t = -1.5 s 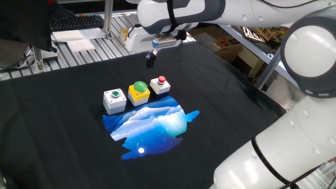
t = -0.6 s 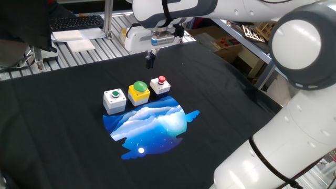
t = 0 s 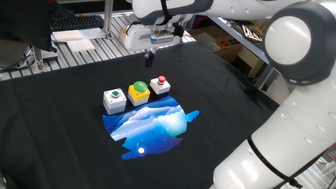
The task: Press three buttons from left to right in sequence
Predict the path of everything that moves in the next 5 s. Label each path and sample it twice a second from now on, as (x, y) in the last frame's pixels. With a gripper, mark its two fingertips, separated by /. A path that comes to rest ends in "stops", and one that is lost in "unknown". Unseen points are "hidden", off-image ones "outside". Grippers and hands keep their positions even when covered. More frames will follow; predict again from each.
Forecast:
gripper: (148, 67)/(148, 67) (147, 67)/(147, 67) (149, 67)/(149, 67) (157, 67)/(157, 67) (157, 67)/(157, 67) (154, 70)/(154, 70) (151, 73)/(151, 73) stops

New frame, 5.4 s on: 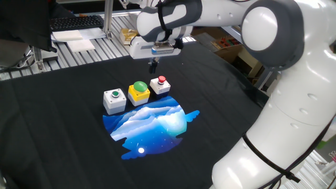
gripper: (152, 73)/(152, 73) (152, 68)/(152, 68) (159, 66)/(159, 66) (162, 66)/(162, 66) (160, 69)/(160, 69) (159, 73)/(159, 73) (161, 76)/(161, 76) stops

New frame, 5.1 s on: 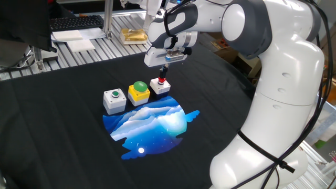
gripper: (162, 78)/(162, 78) (162, 78)/(162, 78) (162, 78)/(162, 78) (162, 78)/(162, 78) (162, 78)/(162, 78) (163, 74)/(163, 74) (163, 68)/(163, 68) (156, 66)/(156, 66) (152, 68)/(152, 68) (148, 70)/(148, 70) (142, 73)/(142, 73)

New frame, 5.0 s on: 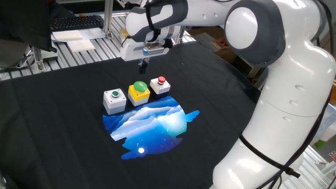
gripper: (142, 73)/(142, 73) (140, 77)/(140, 77) (140, 78)/(140, 78) (140, 80)/(140, 80) (140, 82)/(140, 82) (140, 84)/(140, 84) stops

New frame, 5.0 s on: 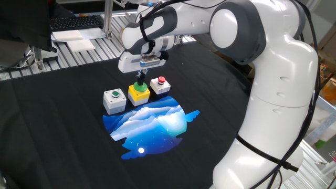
gripper: (140, 85)/(140, 85) (140, 85)/(140, 85) (140, 85)/(140, 85) (140, 85)/(140, 85) (139, 86)/(139, 86) (139, 79)/(139, 79) (136, 74)/(136, 74) (132, 77)/(132, 77) (125, 79)/(125, 79) (122, 79)/(122, 79) (122, 78)/(122, 78)

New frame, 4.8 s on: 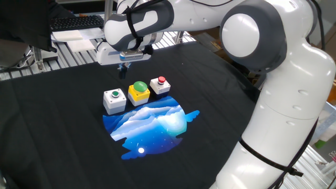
gripper: (122, 78)/(122, 78) (122, 78)/(122, 78) (121, 78)/(121, 78) (121, 78)/(121, 78) (121, 78)/(121, 78) (126, 77)/(116, 79) (129, 76)/(110, 80) (129, 76)/(110, 80) (129, 76)/(110, 80) (129, 75)/(111, 81) (123, 78)/(103, 83)

